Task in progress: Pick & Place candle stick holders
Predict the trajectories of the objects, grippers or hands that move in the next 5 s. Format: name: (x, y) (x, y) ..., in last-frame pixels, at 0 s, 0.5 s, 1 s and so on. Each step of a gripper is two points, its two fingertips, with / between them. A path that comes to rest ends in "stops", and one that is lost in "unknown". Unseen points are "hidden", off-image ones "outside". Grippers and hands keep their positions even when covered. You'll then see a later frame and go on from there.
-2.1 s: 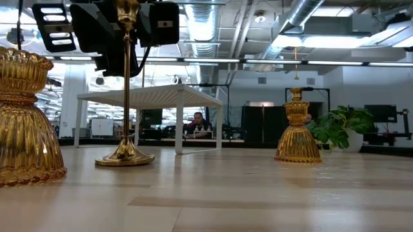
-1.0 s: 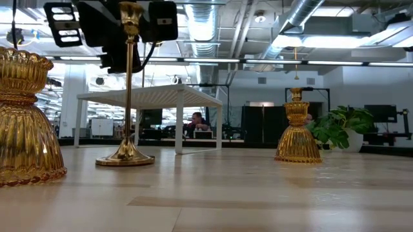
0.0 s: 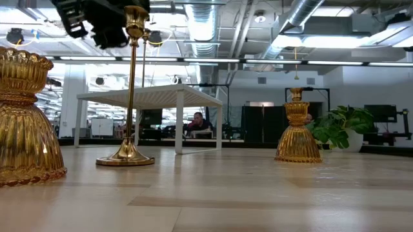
medium brass candlestick: (131, 87) (131, 87) (131, 87) (131, 87) (131, 87) (131, 87) (131, 87) (131, 87) (134, 79) (142, 59) (156, 32)
robot's left gripper: (134, 23)/(147, 17) outside outside outside outside (120, 21)/(120, 20) (112, 22)/(112, 22) (112, 24)/(112, 24) (113, 27)/(113, 27) (115, 34)/(115, 34) (116, 33)/(116, 32)
robot's right gripper: outside outside (224, 8)/(218, 27) (189, 25)/(181, 44) (147, 42)/(144, 61) (134, 51)/(133, 68) (132, 48)/(131, 63) (130, 49)/(130, 55) (130, 51)/(130, 52) (144, 31)/(144, 32) outside

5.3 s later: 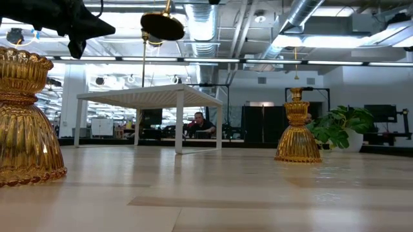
medium brass candlestick: (165, 16) (171, 25) (169, 45) (167, 58) (165, 64) (167, 66) (169, 67) stops
robot's left gripper: (116, 32)/(116, 32) (116, 32)/(116, 31) (116, 32)/(116, 32) (116, 32)/(116, 31) (116, 32)/(116, 31) (116, 32)/(116, 31) (116, 32)/(116, 31) (116, 30)/(116, 30) (116, 36)/(116, 35) (120, 52)/(120, 51) (120, 65)/(120, 65)
robot's right gripper: outside outside (169, 27)/(169, 28) (163, 40)/(164, 40) (163, 50)/(163, 50) (164, 54)/(164, 54) (164, 57)/(166, 58) (169, 61)/(175, 66) (232, 30)/(234, 38) (292, 15)/(295, 22) (319, 34)/(325, 43)

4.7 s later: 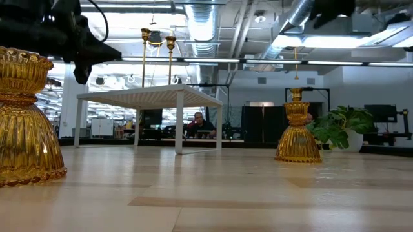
short brass candlestick: (296, 120) (296, 120) (296, 120) (296, 120) (296, 120) (296, 120) (296, 120) (296, 119) (295, 119) (293, 113) (250, 69)
robot's left gripper: (120, 56)/(120, 56) (119, 72)/(119, 72) (120, 73)/(120, 73) (120, 73)/(120, 73) (121, 67)/(121, 67) (122, 62)/(122, 61) stops
robot's right gripper: (310, 20)/(314, 28) (317, 48)/(323, 56) (322, 74)/(328, 80) (323, 85)/(330, 93) (314, 110)/(322, 115) (307, 110)/(315, 113) (301, 114)/(308, 117) (291, 123)/(298, 125) (285, 128)/(289, 129) (283, 121)/(284, 121) (246, 64)/(247, 64)

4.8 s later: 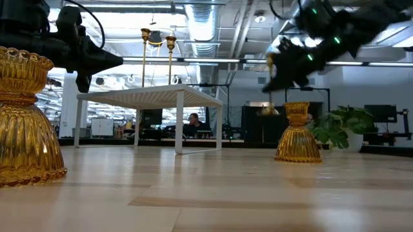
short brass candlestick: (270, 84) (221, 47) (189, 59) (196, 66) stops
robot's left gripper: (122, 62)/(122, 62) (122, 64)/(122, 63) (122, 64)/(122, 63) (122, 63)/(122, 62) (122, 63)/(122, 62) (122, 61)/(122, 60) (122, 60)/(122, 60) (122, 59)/(122, 58) (123, 54)/(123, 53) (125, 46)/(125, 46) outside
robot's right gripper: (262, 90)/(262, 90) (214, 52)/(214, 52) (183, 67)/(183, 67) (189, 71)/(190, 71) (191, 74)/(191, 74) (191, 75)/(192, 76) (192, 77)/(194, 78) (201, 61)/(206, 64) (273, 28)/(273, 35) (311, 3)/(312, 12) (318, 6)/(318, 14)

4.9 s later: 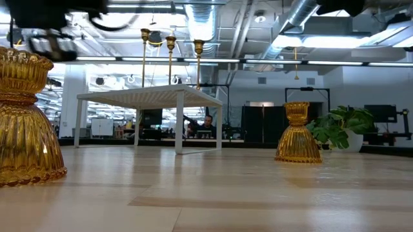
amber glass candle holder: (21, 118) (21, 118) (21, 118) (21, 118) (21, 118) (21, 118) (21, 118) (19, 118) (16, 117) (36, 120) (59, 123)
robot's left gripper: (22, 5)/(22, 5) outside outside outside outside (23, 117)/outside (40, 120)/outside (44, 125)/outside (30, 123)/outside (55, 110)/outside (83, 88)/(55, 75)

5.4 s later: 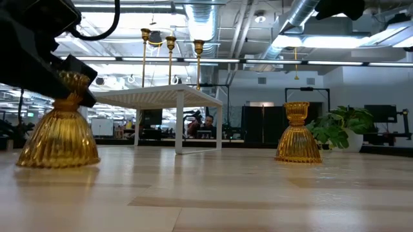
amber glass candle holder: (63, 121) (99, 63) (122, 26) (114, 25) (117, 34) (120, 42) (120, 60) (123, 77) (125, 80) (122, 81) (118, 81)
robot's left gripper: (82, 89)/(56, 76) (114, 34)/(105, 18) (119, 14)/(126, 8) (108, 17)/(118, 14) (113, 19)/(123, 17) (119, 29)/(129, 29) (116, 49)/(126, 50) (122, 70)/(132, 69) (125, 67)/(133, 65) (126, 73)/(134, 70) (123, 69)/(131, 67)

